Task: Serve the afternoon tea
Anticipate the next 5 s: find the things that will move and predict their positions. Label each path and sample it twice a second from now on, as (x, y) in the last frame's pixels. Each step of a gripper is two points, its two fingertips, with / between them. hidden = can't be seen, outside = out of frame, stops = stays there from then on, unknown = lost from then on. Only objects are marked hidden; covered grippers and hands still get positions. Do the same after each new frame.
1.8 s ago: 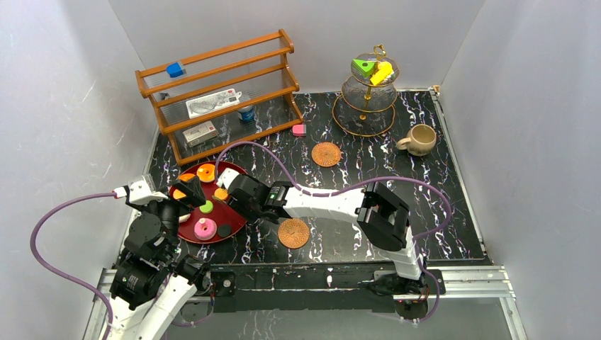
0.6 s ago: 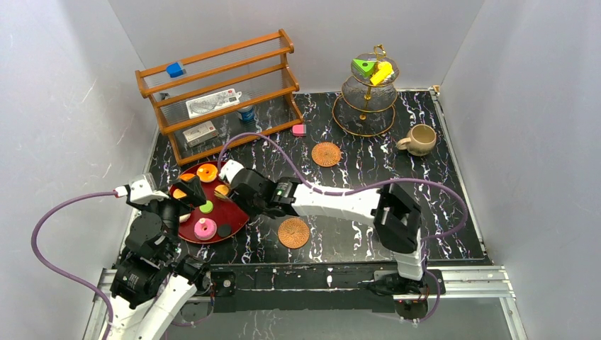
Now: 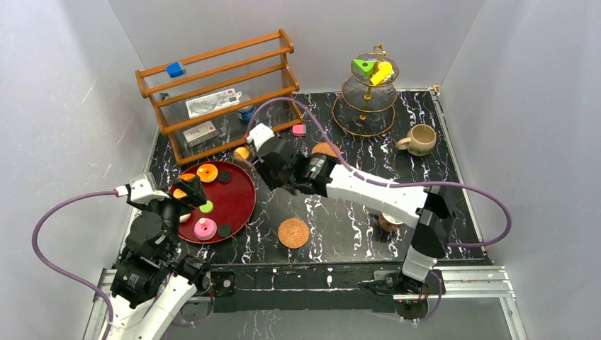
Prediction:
small orange biscuit: (241, 153) (316, 99) (362, 98) (383, 95) hidden (381, 99) stops
metal tongs: (264, 172) (331, 124) (372, 120) (389, 117) (387, 113) (387, 111) (388, 114) (364, 139) (317, 160) (276, 176) (254, 186)
robot's left gripper: (168, 183)/(197, 174) (180, 180)/(209, 173) (192, 179)/(221, 175) (192, 179)/(221, 175) (191, 178)/(220, 175) (191, 178)/(220, 175) (191, 178)/(220, 175) (191, 178)/(220, 175) (190, 178)/(219, 174) (183, 179)/(212, 174) (176, 180)/(205, 173)
robot's right gripper: (264, 177)/(274, 169) (324, 130)/(336, 126) (365, 124)/(379, 122) (382, 117)/(395, 117) (381, 119)/(394, 119) (384, 112)/(399, 111) (381, 116)/(394, 116) (359, 136)/(372, 136) (317, 162)/(328, 159) (273, 184)/(283, 177) (251, 191)/(260, 181)

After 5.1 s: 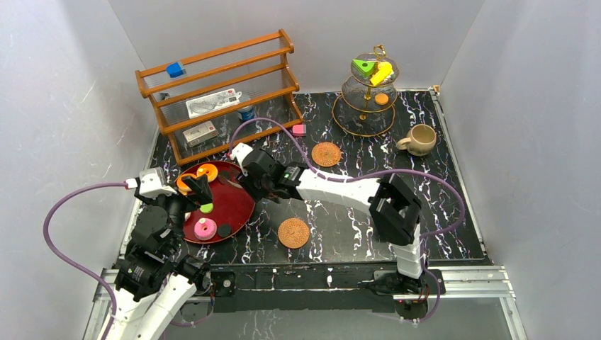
black round cookie: (224, 177) (224, 177) (226, 176) (236, 164) (245, 153) (303, 109) (334, 97) hidden hidden hidden hidden
metal tongs: (250, 188) (250, 189) (251, 189) (260, 180) (270, 171) (319, 132) (347, 117) (352, 110) (354, 108) stops
robot's right gripper: (249, 193)/(258, 184) (249, 195)/(257, 185) (249, 195)/(257, 186) (255, 196)/(261, 187) (268, 178)/(276, 170) (320, 135)/(331, 132) (342, 121)/(354, 120) (345, 115)/(356, 115) (348, 110)/(358, 110) (353, 105)/(366, 107) (351, 106)/(364, 107)

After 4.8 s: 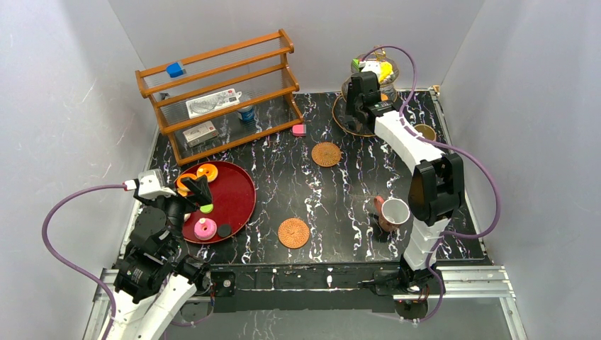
metal tongs: (357, 106) (352, 106) (333, 123) (290, 167) (258, 211) (257, 221) (257, 228) (257, 223) (255, 222) (252, 226) (249, 231)
robot's left gripper: (175, 181)/(204, 174) (175, 181)/(204, 174) (176, 180)/(205, 174) (175, 181)/(204, 174) (171, 182)/(200, 174) (170, 183)/(198, 175) (169, 183)/(197, 175) (169, 184)/(197, 175) stops
robot's right gripper: (352, 106)/(365, 107) (349, 106)/(362, 106) (327, 127)/(339, 126) (284, 168)/(295, 161) (258, 217)/(266, 206) (255, 230)/(263, 218) (259, 234)/(267, 222) (259, 230)/(267, 218) (255, 228)/(264, 217) (250, 231)/(259, 219) (245, 241)/(253, 228)

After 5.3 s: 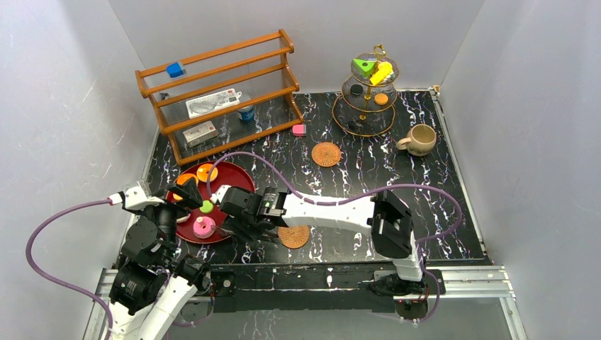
black round cookie: (224, 231) (224, 230) (225, 230) (226, 228) (228, 223) hidden (246, 169) hidden hidden hidden hidden
metal tongs: (248, 233) (247, 233) (247, 232) (247, 231) (249, 227) (250, 220) (267, 182) (324, 140) (360, 120) (367, 115) (369, 114)
robot's right gripper: (247, 239)/(256, 226) (252, 236)/(261, 223) (248, 239)/(258, 226) (243, 239)/(254, 226) (250, 235)/(259, 224) (250, 229)/(258, 219) (266, 188)/(276, 180) (317, 145)/(329, 141) (351, 128)/(363, 126) (358, 117)/(370, 117) (358, 116)/(372, 116)

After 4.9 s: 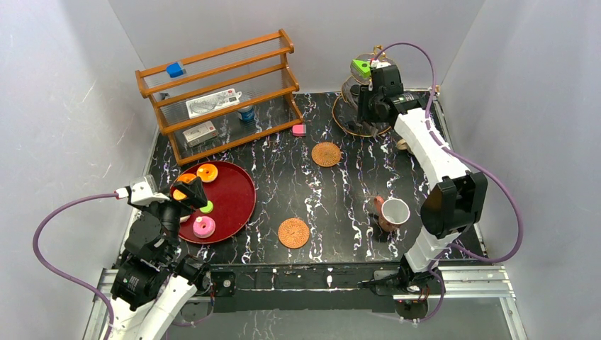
orange glazed donut: (207, 173) (207, 173) (207, 173) (207, 173) (207, 173) (207, 173) (207, 173) (207, 173) (210, 168) (214, 161) (224, 151)
metal tongs: (369, 114) (369, 114) (340, 124) (288, 150) (257, 165) (235, 175) (232, 176) (233, 182) (237, 177) (242, 171) (252, 161)
robot's right gripper: (358, 116)/(372, 117) (358, 116)/(371, 116) (334, 125)/(347, 124) (284, 157)/(295, 154) (252, 181)/(263, 179) (234, 181)/(245, 181) (231, 181)/(242, 180) (230, 187)/(242, 186) (231, 186)/(238, 185) (233, 187)/(240, 186) (252, 167)/(259, 166)

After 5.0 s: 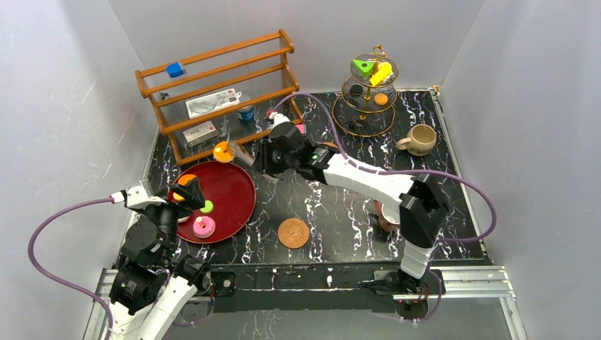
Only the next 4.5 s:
orange glazed donut: (224, 151) (279, 130) (335, 109) (360, 101) (364, 101) (367, 102) stops
metal tongs: (252, 162) (303, 145) (353, 129) (377, 122) (380, 121) (384, 120) (369, 128) (342, 142) (314, 155) (274, 182)
robot's right gripper: (253, 167)/(260, 166) (311, 135)/(318, 136) (361, 122)/(368, 125) (379, 124)/(386, 127) (383, 120)/(390, 124) (380, 120)/(390, 126) (381, 121)/(391, 127) (374, 130)/(383, 135) (319, 160)/(329, 160) (276, 193)/(284, 185)

